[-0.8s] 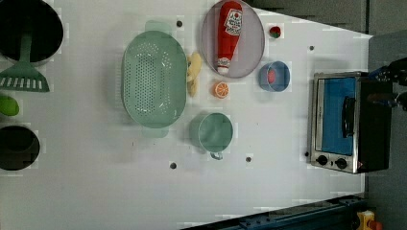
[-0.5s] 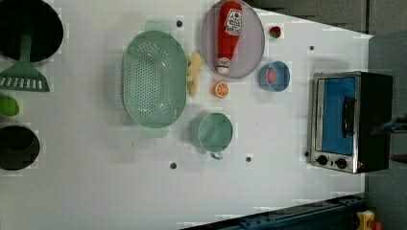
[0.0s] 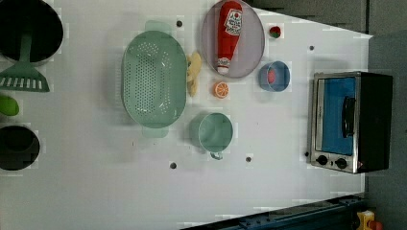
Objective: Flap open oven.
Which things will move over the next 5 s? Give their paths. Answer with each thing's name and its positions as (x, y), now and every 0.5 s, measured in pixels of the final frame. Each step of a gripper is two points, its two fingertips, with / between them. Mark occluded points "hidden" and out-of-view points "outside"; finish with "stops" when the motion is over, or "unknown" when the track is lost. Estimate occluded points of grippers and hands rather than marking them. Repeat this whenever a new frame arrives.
blue oven door with black handle: (336, 116) (336, 116) (336, 116) (336, 116) (336, 116) (336, 116) (336, 116) (333, 116) (326, 116) (314, 115) (303, 115)
robot gripper: outside (382, 135)/(384, 137) (385, 124)/(386, 127) (377, 120)/(378, 123) (363, 121)/(363, 124) (348, 121)/(349, 124) (348, 120)/(348, 124) (337, 116)/(338, 119) (320, 109)/(321, 113) (301, 108)/(302, 112) (284, 106)/(285, 110)

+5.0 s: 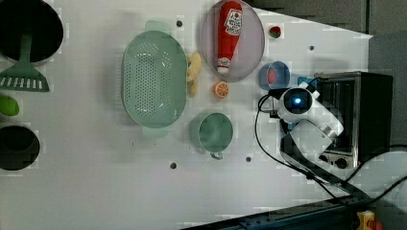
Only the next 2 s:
robot gripper: (284, 107)/(284, 111) (293, 95)/(294, 100) (326, 97)/(328, 100) (368, 122)/(370, 125) (374, 128)/(375, 132)

